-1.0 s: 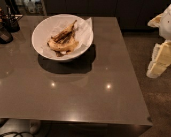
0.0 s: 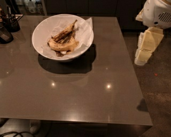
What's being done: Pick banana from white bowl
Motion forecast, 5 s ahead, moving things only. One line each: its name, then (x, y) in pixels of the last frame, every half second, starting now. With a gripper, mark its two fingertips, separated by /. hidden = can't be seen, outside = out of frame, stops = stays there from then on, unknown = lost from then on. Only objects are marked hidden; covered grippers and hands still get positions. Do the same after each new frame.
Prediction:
white robot gripper with yellow fingers: (139, 64)/(137, 19) (127, 58)/(121, 18) (119, 55)/(112, 14) (105, 49)/(96, 10) (96, 47)/(85, 10) (88, 42)/(77, 8) (83, 42)/(74, 11) (79, 46)/(73, 17) (77, 50)/(72, 23) (74, 50)/(69, 25) (72, 50)/(67, 25)

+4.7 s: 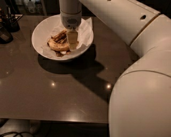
spotted yellow banana: (63, 46) (63, 46) (63, 46) (63, 46) (63, 46) (63, 46) (63, 46) (64, 46) (64, 45) (64, 44) (64, 41)
white robot gripper with yellow fingers: (73, 50)/(68, 25) (71, 49)/(67, 25) (70, 48)/(66, 25) (67, 47)/(64, 25) (66, 48)/(63, 28) (65, 51)/(63, 33) (64, 53)/(63, 37) (65, 52)/(64, 39) (67, 51)/(65, 41) (67, 50)/(66, 42) (68, 49)/(67, 40)

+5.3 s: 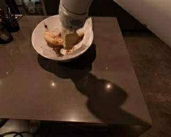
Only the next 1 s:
spotted yellow banana: (64, 40) (57, 44) (50, 48)
white robot gripper with yellow fingers: (68, 48)/(67, 39) (61, 52)/(60, 42) (54, 55)/(54, 45)

